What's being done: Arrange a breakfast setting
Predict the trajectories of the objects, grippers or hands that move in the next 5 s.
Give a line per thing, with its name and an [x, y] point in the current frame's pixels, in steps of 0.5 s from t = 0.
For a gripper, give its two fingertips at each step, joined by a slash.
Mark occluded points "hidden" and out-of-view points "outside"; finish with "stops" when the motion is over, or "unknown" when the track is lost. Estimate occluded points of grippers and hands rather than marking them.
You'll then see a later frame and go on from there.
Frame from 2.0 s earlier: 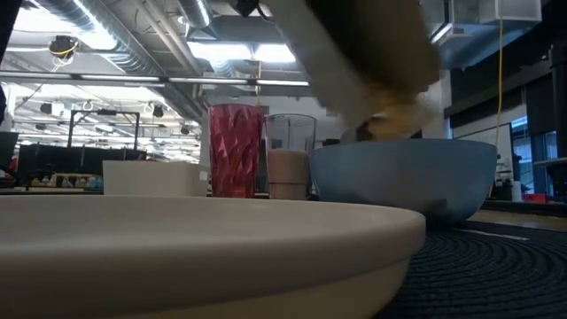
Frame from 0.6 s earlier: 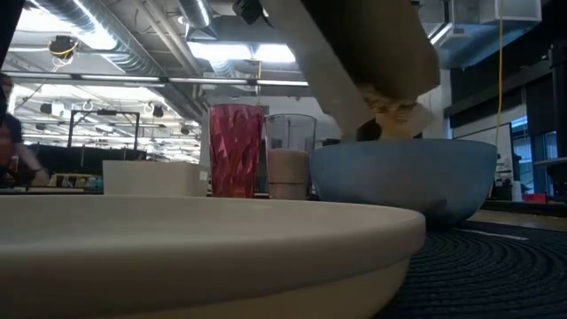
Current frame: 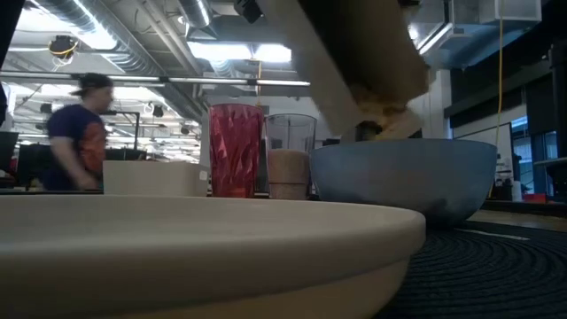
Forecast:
blue Frosted Flakes cereal bag: [353, 50] [358, 50] [356, 51] [362, 49] [358, 51] [359, 50] [368, 44] [350, 35] [332, 27] [311, 18] [297, 25]
robot's left gripper: [306, 8]/[303, 12] [306, 8]/[303, 12] [307, 10]/[304, 13] [307, 11]/[304, 14] [308, 9]/[305, 12] [308, 10]/[305, 13] [311, 10]/[308, 14] [303, 16]/[300, 19] outside outside [255, 11]/[255, 11]
robot's right gripper: [334, 31]/[333, 32] [336, 23]/[335, 24] [342, 21]/[341, 22] [344, 39]/[343, 41] [345, 41]/[344, 42] [344, 38]/[344, 40] [354, 40]/[354, 41] outside outside outside outside

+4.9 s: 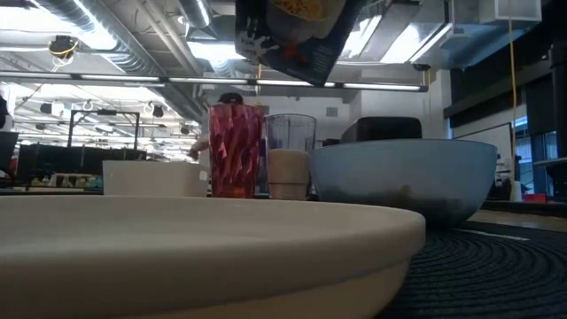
blue Frosted Flakes cereal bag: [299, 19] [285, 46] [287, 63] [287, 44] [283, 23] [281, 25] [278, 32] [283, 50] [288, 68] [286, 90] [286, 111]
robot's left gripper: [255, 5]/[255, 6] [246, 36]/[247, 35] [252, 60]/[252, 60] [251, 19]/[251, 18] [250, 5]/[250, 5] [250, 8]/[250, 6] [255, 17]/[255, 9] [265, 34]/[266, 23] [267, 58]/[270, 50] [261, 94]/[264, 88] [251, 122]/[254, 116]
robot's right gripper: outside outside outside [384, 25]/[386, 26] [344, 19]/[345, 21] [334, 10]/[336, 11] [331, 9]/[333, 11] [328, 13]/[330, 15] [327, 29]/[329, 31] [320, 65]/[322, 66] [320, 75]/[322, 76]

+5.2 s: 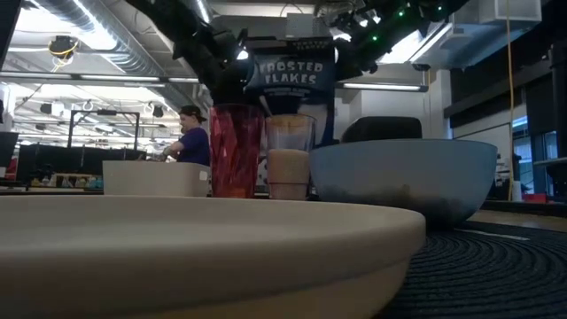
blue Frosted Flakes cereal bag: [287, 119] [282, 124] [281, 124] [281, 124] [279, 125] stops
robot's left gripper: [250, 124]/[253, 118] [241, 129]/[246, 120] [239, 130]/[244, 121] [227, 133]/[234, 122] [217, 112]/[224, 103] [190, 81]/[199, 71] [177, 67]/[192, 46] [169, 93]/[185, 73] [178, 89]/[192, 69] stops
robot's right gripper: [320, 75]/[322, 75] [313, 82]/[315, 83] [313, 87]/[314, 88] [316, 80]/[317, 81] [318, 82]/[320, 82] [334, 64]/[335, 64] [368, 65]/[369, 65] [364, 96]/[371, 101] [361, 111]/[370, 117] [356, 120]/[360, 123] [355, 101]/[356, 101]

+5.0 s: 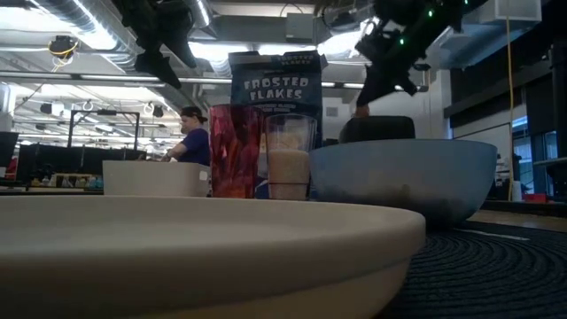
bagel half: [361, 124] [355, 66] [325, 24] hidden hidden [176, 87] [184, 112] [192, 116] [183, 151] [173, 202] [173, 202]
white plate: [182, 257] [182, 257] [182, 257] [182, 257] [182, 257] [182, 257] [171, 255] [139, 248] stops
robot's left gripper: [182, 87]/[195, 68] [182, 87]/[194, 68] [183, 86]/[195, 65] [182, 86]/[196, 63] [182, 82]/[194, 55] [171, 84]/[178, 57] [171, 85]/[177, 57] [171, 84]/[177, 57] [171, 84]/[177, 57] [168, 82]/[174, 54] [147, 85]/[156, 68]
robot's right gripper: [355, 101]/[356, 101] [354, 37]/[354, 37] outside outside outside outside outside outside outside/[262, 6] outside/[240, 9] outside

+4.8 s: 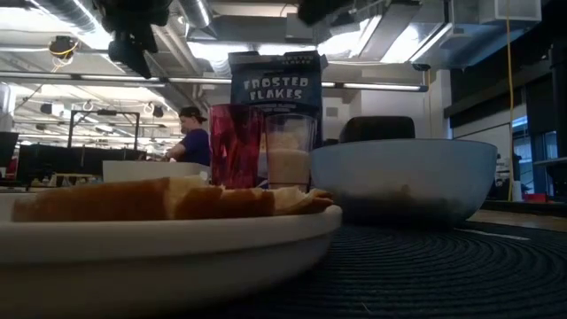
red apple: hidden hidden hidden hidden hidden hidden hidden [136, 156] [158, 100] [157, 19] [160, 4]
robot's left gripper: [151, 78]/[157, 53] [136, 119]/[154, 111] [136, 155]/[158, 151] [134, 161]/[157, 159] [131, 161]/[155, 159] [127, 171]/[152, 170] [132, 172]/[154, 169] [132, 156]/[152, 154] [157, 95]/[172, 87] [157, 25]/outside outside

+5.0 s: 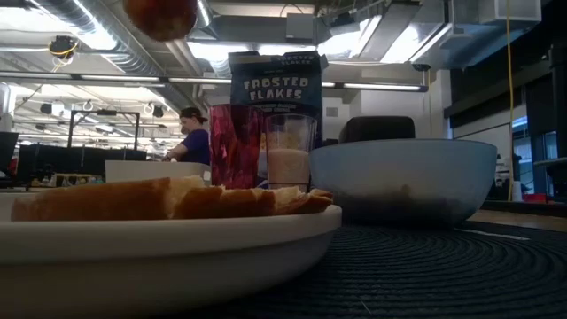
red apple: [160, 4] [143, 48] [117, 86] [108, 108] [110, 121] [112, 133] [99, 144] [94, 148] stops
robot's left gripper: outside [175, 24]/[98, 13] [164, 49]/[67, 25] [155, 96]/[53, 74] [160, 98]/[60, 72] [160, 112]/[60, 89] [152, 120]/[38, 90] [136, 127]/[19, 99] [158, 80]/[105, 41] [216, 58]/[220, 12] [213, 73]/[226, 34]
robot's right gripper: outside outside outside [399, 32]/[399, 31] [412, 45]/[411, 43] [411, 44]/[411, 42] [411, 44]/[411, 42] [409, 43]/[408, 41] [402, 41]/[402, 39] [352, 21]/[352, 21] outside

